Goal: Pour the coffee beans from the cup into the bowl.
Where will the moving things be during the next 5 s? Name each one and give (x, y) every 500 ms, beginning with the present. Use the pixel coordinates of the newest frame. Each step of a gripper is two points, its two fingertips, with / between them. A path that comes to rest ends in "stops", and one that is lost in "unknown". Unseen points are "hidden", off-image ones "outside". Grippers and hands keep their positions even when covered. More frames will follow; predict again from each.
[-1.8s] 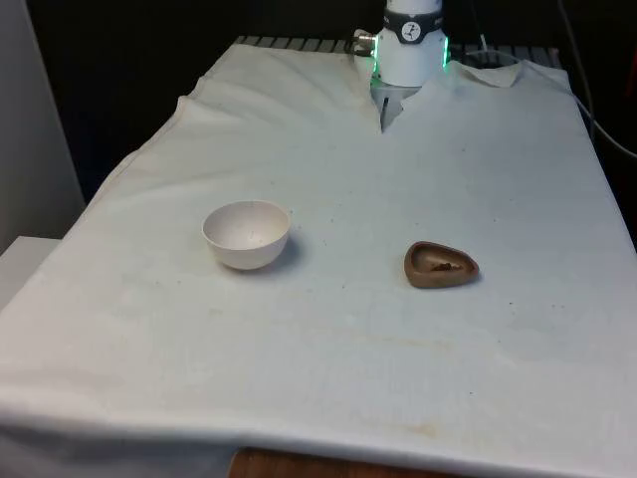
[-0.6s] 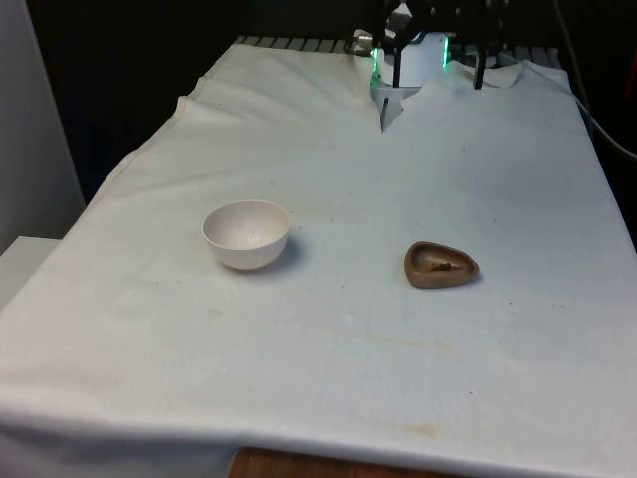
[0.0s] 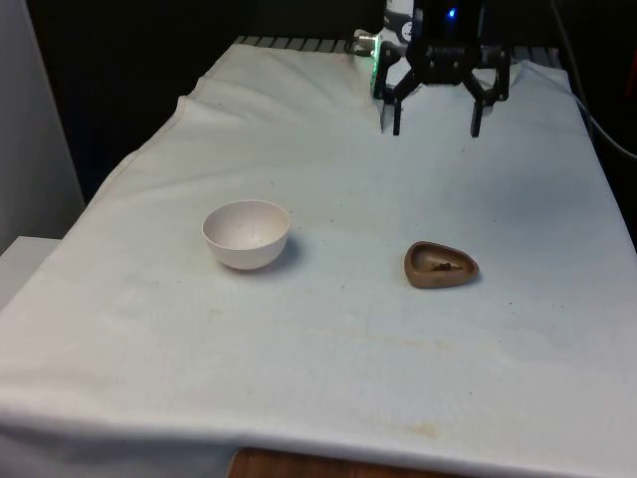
black robot gripper: (396, 133)/(474, 135) (385, 161)/(462, 163) (378, 180)/(453, 183) (374, 198)/(448, 201) (373, 220)/(447, 223) (369, 236)/(442, 240) (370, 250)/(442, 252) (370, 255)/(442, 256) (370, 258)/(442, 259) (374, 261)/(438, 262) (393, 267)/(420, 266)

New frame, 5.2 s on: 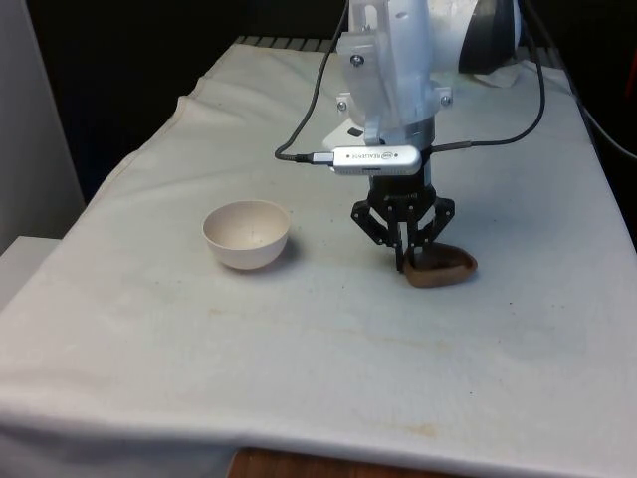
brown wooden cup: (438, 265) (440, 253) (443, 235) (443, 216) (435, 197) (426, 177) (395, 167) (351, 167) (305, 171) (262, 177) (223, 183)
black robot gripper: (400, 269)/(413, 268) (401, 256)/(415, 254) (403, 241)/(417, 238) (401, 223)/(416, 219) (393, 203)/(408, 200) (383, 183)/(398, 180) (353, 172)/(368, 169) (310, 170)/(324, 168) (265, 174)/(279, 172) (224, 179)/(237, 177) (185, 183)/(198, 181)

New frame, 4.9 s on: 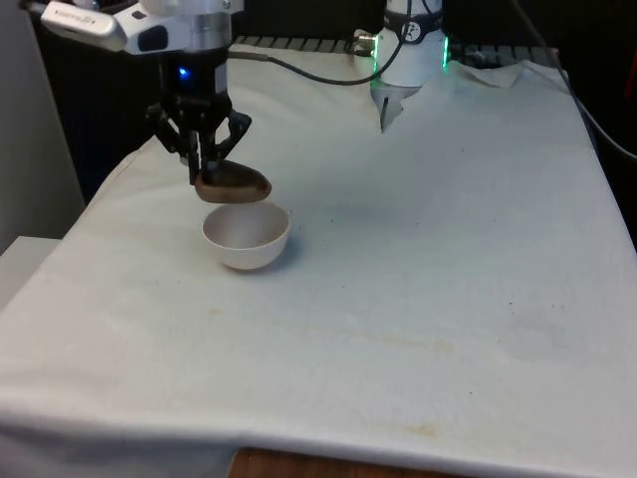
brown wooden cup: (231, 182) (191, 184) (187, 180) (182, 175) (184, 176) (187, 178) (190, 181) (198, 182) (196, 175) (197, 162) (203, 155)
black robot gripper: (193, 183)/(206, 181) (153, 182)/(167, 181) (148, 176)/(162, 176) (143, 170)/(157, 170) (145, 168)/(159, 170) (149, 168)/(163, 170) (153, 167)/(167, 170) (161, 166)/(175, 169) (161, 155)/(174, 160) (163, 137)/(176, 144) (173, 127)/(184, 135)

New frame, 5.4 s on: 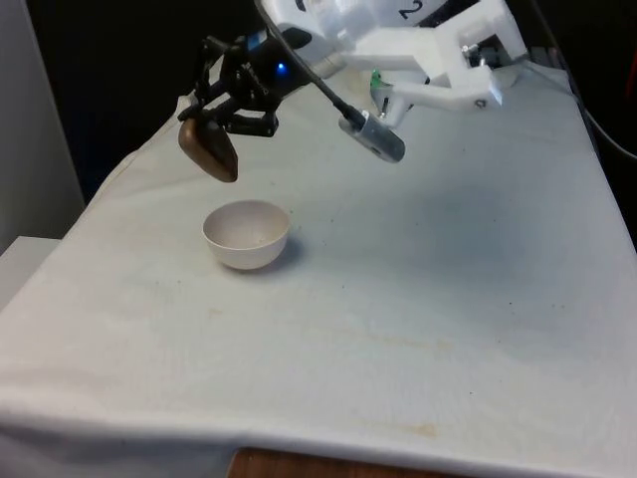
brown wooden cup: (209, 149) (215, 141) (220, 133) (225, 125) (226, 118) (228, 111) (234, 101) (241, 91) (249, 82) stops
black robot gripper: (180, 118)/(190, 127) (189, 108)/(198, 118) (198, 97)/(205, 108) (206, 87)/(212, 99) (210, 78)/(215, 92) (216, 70)/(220, 84) (225, 59)/(228, 73) (236, 49)/(237, 63) (247, 40)/(246, 54) (254, 37)/(252, 51) (253, 37)/(251, 51)

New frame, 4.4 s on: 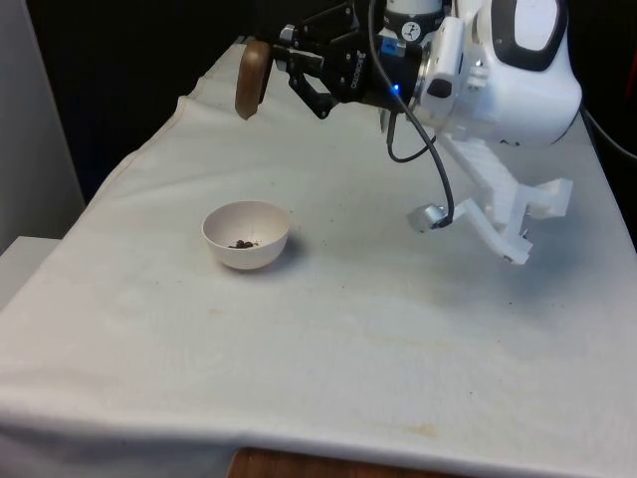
brown wooden cup: (253, 79) (252, 79) (252, 79) (247, 84) (244, 89) (242, 96) (242, 99) (244, 103) (247, 111) (251, 120) (254, 129)
black robot gripper: (254, 37)/(252, 51) (253, 37)/(251, 51) (253, 37)/(251, 51) (246, 41)/(245, 55) (242, 47)/(241, 61) (239, 53)/(239, 67) (236, 56)/(238, 70) (235, 59)/(239, 73) (237, 68)/(241, 82) (239, 78)/(244, 92) (240, 89)/(246, 101)

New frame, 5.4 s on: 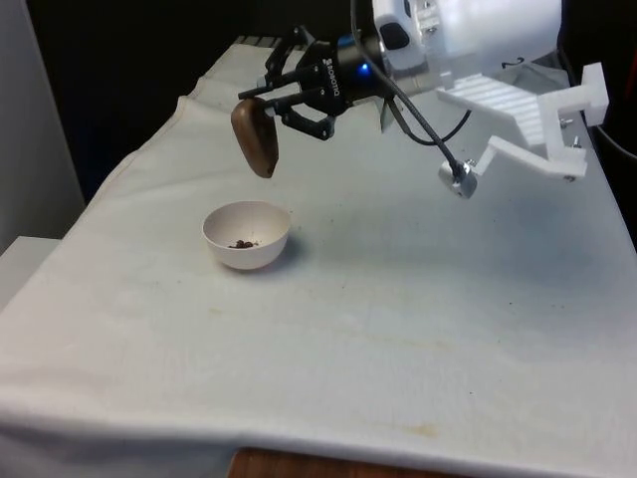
brown wooden cup: (256, 136) (257, 147) (261, 145) (269, 151) (279, 164) (292, 176) (306, 189) (319, 202) (334, 215) (349, 226) (364, 235)
black robot gripper: (240, 97)/(246, 109) (239, 108)/(246, 119) (241, 106)/(249, 118) (246, 114)/(255, 126) (254, 129)/(264, 139) (264, 144)/(275, 154) (276, 161)/(287, 169) (287, 178)/(299, 185) (299, 194)/(313, 199) (313, 208)/(327, 212) (327, 222)/(342, 224)

